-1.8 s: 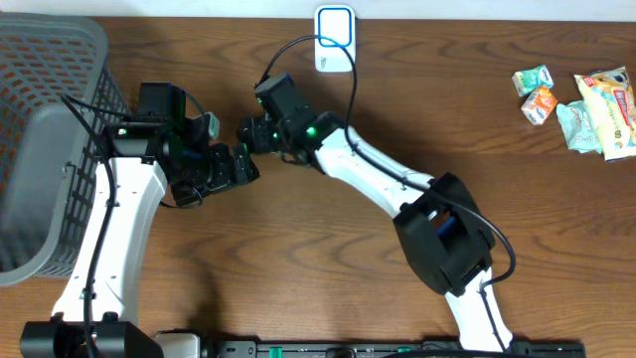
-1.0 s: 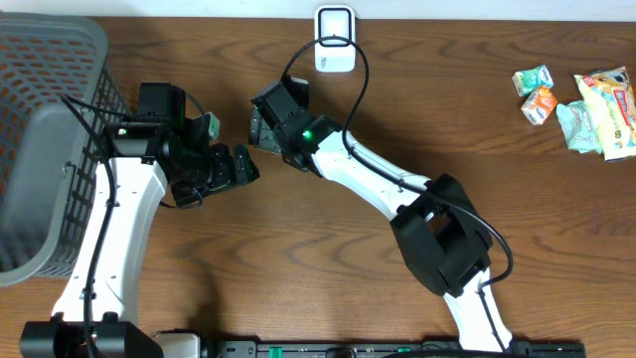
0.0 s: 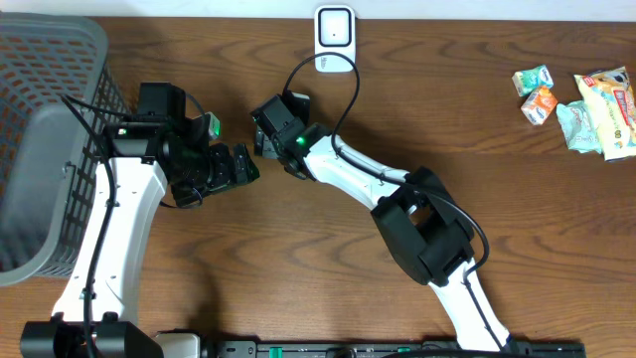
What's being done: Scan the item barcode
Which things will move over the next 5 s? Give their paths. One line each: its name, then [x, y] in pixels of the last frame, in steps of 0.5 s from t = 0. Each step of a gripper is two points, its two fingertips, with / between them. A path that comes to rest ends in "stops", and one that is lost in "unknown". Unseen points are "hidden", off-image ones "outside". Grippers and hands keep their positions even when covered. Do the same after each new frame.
dark green box with round white label: hidden hidden hidden hidden [320, 160] hidden [327, 129] hidden hidden hidden [360, 158]
robot's right gripper: [266, 138]/[300, 143] [310, 138]/[333, 142] [308, 124]/[313, 125] [304, 140]/[304, 140] [343, 162]/[343, 162] [306, 129]/[306, 129] [286, 86]/[289, 86] [292, 100]/[295, 100] [302, 101]/[305, 101] [314, 118]/[314, 118] [341, 150]/[341, 150]

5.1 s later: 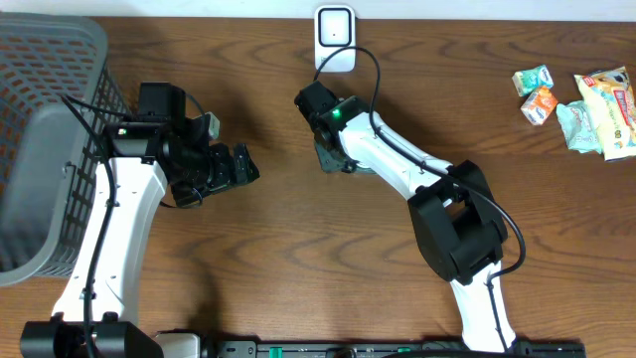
dark green box with round white label: [360, 158] [368, 159] [379, 157] [384, 156] [384, 156] [383, 155] [376, 156] [359, 164] [343, 173] stops
robot's right gripper: [347, 157]/[347, 157] [350, 162]/[351, 161] [371, 150]/[380, 146] [376, 129]/[417, 120] [371, 158]/[412, 148] [376, 165]/[403, 158] [362, 163]/[384, 159] [342, 166]/[360, 161] [363, 177]/[384, 173] [369, 202]/[369, 202] [345, 200]/[346, 199]

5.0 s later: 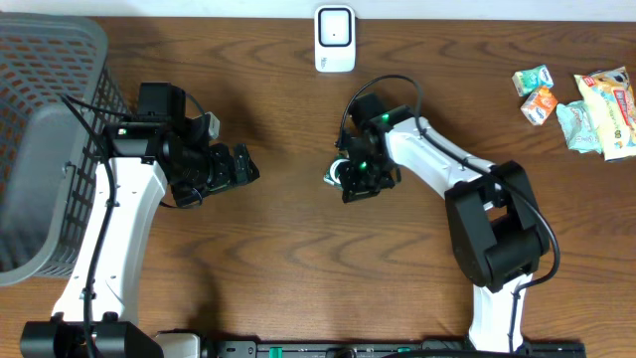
dark green box with round white label: [343, 173] [346, 174] [348, 155] [344, 145] stops
robot's right gripper: [345, 200]/[346, 199] [348, 197]/[348, 197] [362, 168]/[364, 168] [360, 156]/[366, 155] [352, 136]/[358, 135] [311, 122]/[341, 117] [316, 118]/[325, 118] [310, 122]/[350, 112] [315, 131]/[352, 112] [319, 144]/[351, 119] [322, 147]/[349, 126]

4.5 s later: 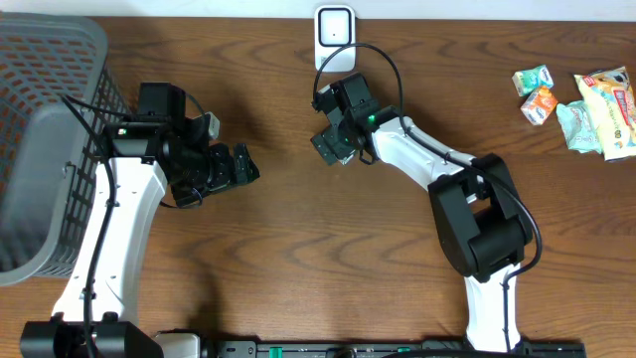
dark green box with round white label: [344, 145] [344, 145] [345, 145] [346, 145] [360, 140] [347, 118] [342, 92] [342, 87] [342, 87] [335, 88] [332, 92]
robot's right gripper: [319, 144]/[351, 119] [322, 147]/[349, 126] [324, 147]/[347, 129] [329, 140]/[350, 129] [347, 134]/[366, 130] [334, 99]/[345, 101] [334, 72]/[336, 79] [334, 69]/[335, 78] [334, 69]/[335, 78] [330, 70]/[332, 78] [318, 80]/[327, 81]

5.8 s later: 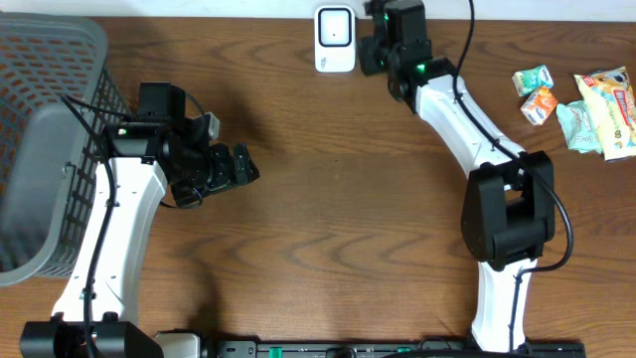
dark green box with round white label: hidden hidden [337, 20] [351, 16] [426, 25] [501, 35] hidden hidden [558, 115] stops
robot's right gripper: [362, 36]/[385, 29] outside [318, 18]/[334, 4] [328, 21]/[340, 6] outside [495, 19]/[516, 16] [518, 65]/[541, 66] [570, 72]/[601, 85] [550, 72]/[595, 91] [558, 28]/[612, 54] [551, 92]/[612, 119]

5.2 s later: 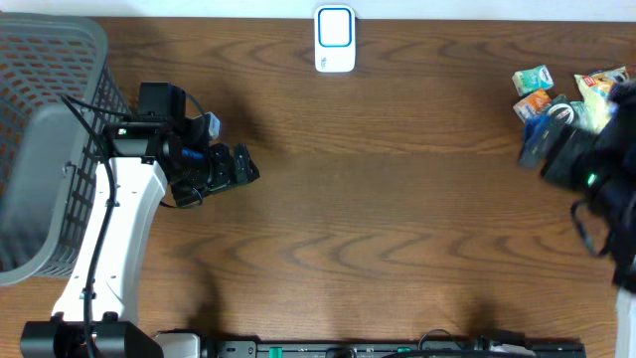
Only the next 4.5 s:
robot's right gripper: [526, 125]/[587, 147] [500, 197]/[554, 227] [494, 197]/[548, 226] [493, 196]/[546, 225] [497, 192]/[550, 221] [449, 175]/[503, 174] [435, 201]/[485, 190] [433, 199]/[485, 183] [442, 199]/[495, 187] [452, 202]/[505, 195]

